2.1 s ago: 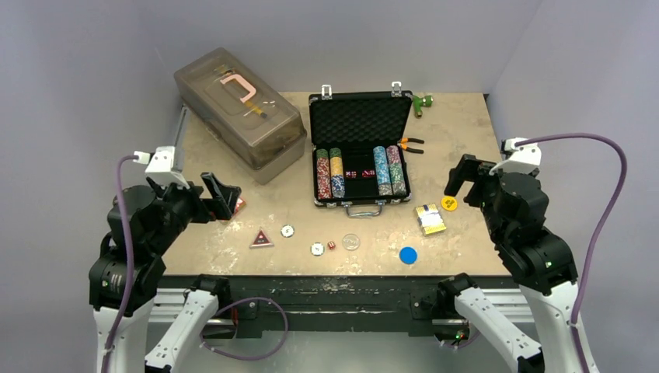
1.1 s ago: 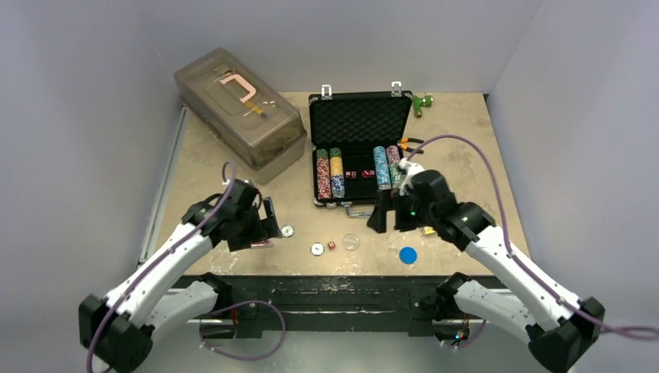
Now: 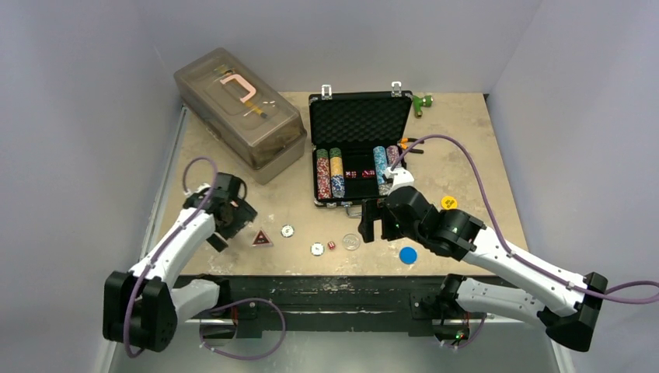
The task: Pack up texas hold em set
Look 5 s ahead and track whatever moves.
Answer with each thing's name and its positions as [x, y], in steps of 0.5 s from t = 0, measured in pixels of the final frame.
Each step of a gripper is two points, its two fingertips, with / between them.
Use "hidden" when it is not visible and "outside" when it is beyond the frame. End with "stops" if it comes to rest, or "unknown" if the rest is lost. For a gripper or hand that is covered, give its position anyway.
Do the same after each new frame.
red card deck: hidden [228, 207] [229, 208] [236, 212] [237, 212] [234, 214] [241, 217] [287, 223] [318, 227] [323, 229] [331, 214]
robot's left gripper: [229, 245]/[250, 222] [195, 212]/[209, 185] [216, 204]/[224, 183] [230, 228]/[246, 205] [228, 227]/[249, 212] [228, 223]/[244, 213] [237, 224]/[253, 213] [282, 229]/[298, 230] [303, 225]/[315, 241] [305, 227]/[315, 245] [295, 206]/[315, 231]
robot's right gripper: [358, 227]/[387, 221] [361, 228]/[390, 222] [366, 227]/[393, 220] [362, 230]/[390, 222] [359, 232]/[386, 224] [358, 233]/[385, 225] [351, 234]/[378, 228] [332, 219]/[355, 220] [319, 220]/[334, 221] [318, 233]/[325, 234] [326, 225]/[327, 225]

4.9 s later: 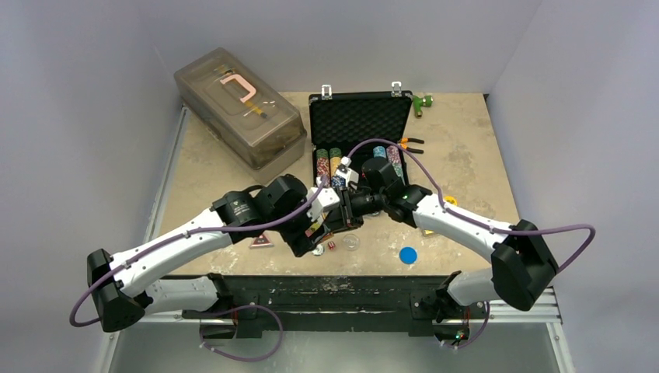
red card deck: [321, 229] [369, 156] [370, 158] [365, 158] [361, 159] stops
robot's left gripper: [301, 222]/[315, 245] [248, 161]/[281, 170] [249, 171]/[281, 182] [250, 170]/[281, 181] [251, 171]/[283, 182] [253, 171]/[284, 183] [254, 172]/[285, 184] [255, 172]/[285, 184] [255, 174]/[286, 186] [258, 175]/[288, 189] [260, 178]/[290, 192]
robot's right gripper: [321, 232]/[322, 232] [373, 153]/[376, 154] [372, 158]/[375, 158] [365, 158]/[367, 158] [354, 158]/[357, 158] [353, 158]/[364, 158] [354, 158]/[375, 156] [348, 159]/[368, 158] [373, 166]/[401, 169] [429, 202]/[453, 221] [418, 206]/[441, 222]

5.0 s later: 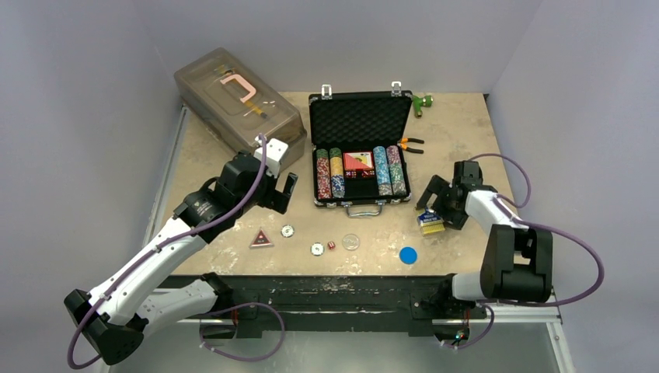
blue and yellow card deck: [430, 221] [412, 217] [411, 215] [412, 216] [413, 216] [414, 216] [412, 224] [382, 202] [360, 184] stops
robot's right gripper: [417, 207]/[440, 222] [397, 214]/[422, 226] [400, 205]/[420, 225] [409, 203]/[424, 225] [412, 206]/[423, 223] [414, 208]/[422, 223] [414, 214]/[420, 231] [363, 179]/[369, 196] stops

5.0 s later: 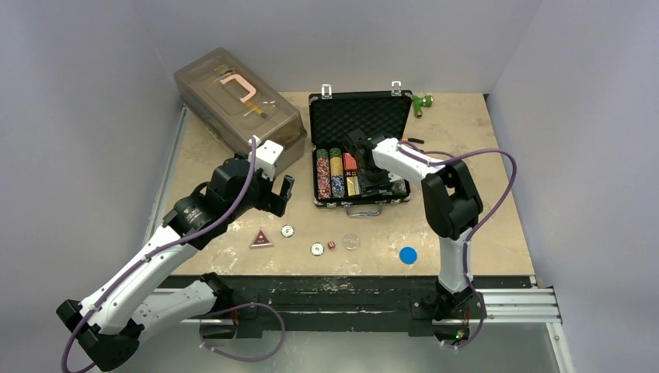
robot's right gripper: [364, 178]/[367, 193] [362, 178]/[365, 194] [360, 175]/[364, 195] [353, 177]/[377, 194] [363, 177]/[375, 176] [367, 181]/[371, 181] [367, 181]/[371, 181] [356, 181]/[376, 177] [369, 183]/[383, 159] [376, 191]/[377, 171] [369, 192]/[368, 174]

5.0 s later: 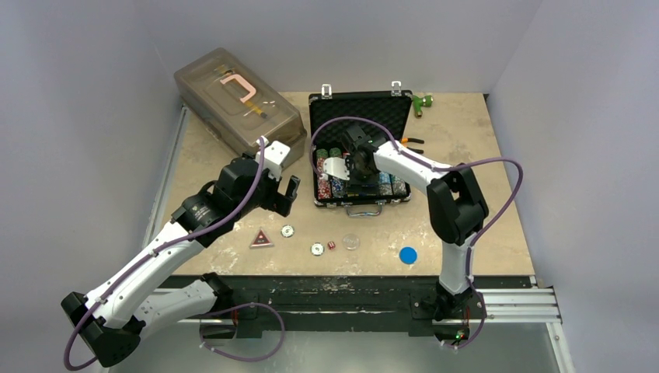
blue round button: [408, 254] [408, 254] [408, 254] [408, 254] [408, 254] [409, 254] [404, 245] [384, 201] [365, 163] stops
robot's right gripper: [369, 192]/[368, 174] [361, 180]/[375, 154] [388, 222]/[417, 227] [396, 249]/[422, 262] [396, 251]/[417, 260] [399, 252]/[413, 259] [399, 246]/[410, 253] [377, 193]/[387, 201] [359, 157]/[368, 165] [359, 154]/[368, 162] [356, 149]/[373, 163]

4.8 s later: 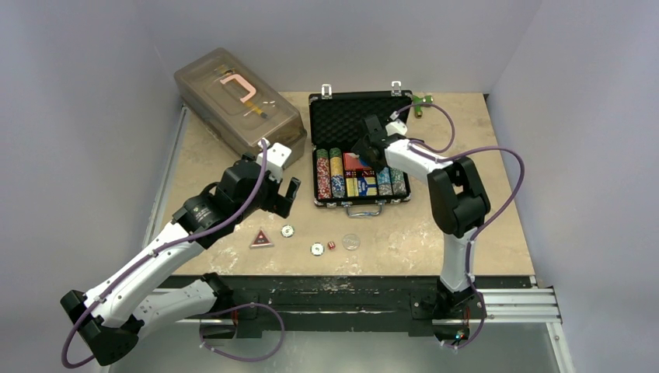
yellow round button: hidden [449, 203] [449, 203] [449, 203] [449, 203] [449, 203] [448, 202] [446, 202] [439, 204] [415, 179] [371, 166]
robot's right gripper: [359, 152]/[372, 163] [369, 138]/[390, 152] [454, 178]/[474, 200] [440, 188]/[461, 206] [439, 191]/[457, 206] [441, 192]/[456, 204] [441, 194]/[453, 205] [442, 197]/[452, 204] [435, 199]/[444, 206] [414, 175]/[424, 181] [362, 158]/[372, 164]

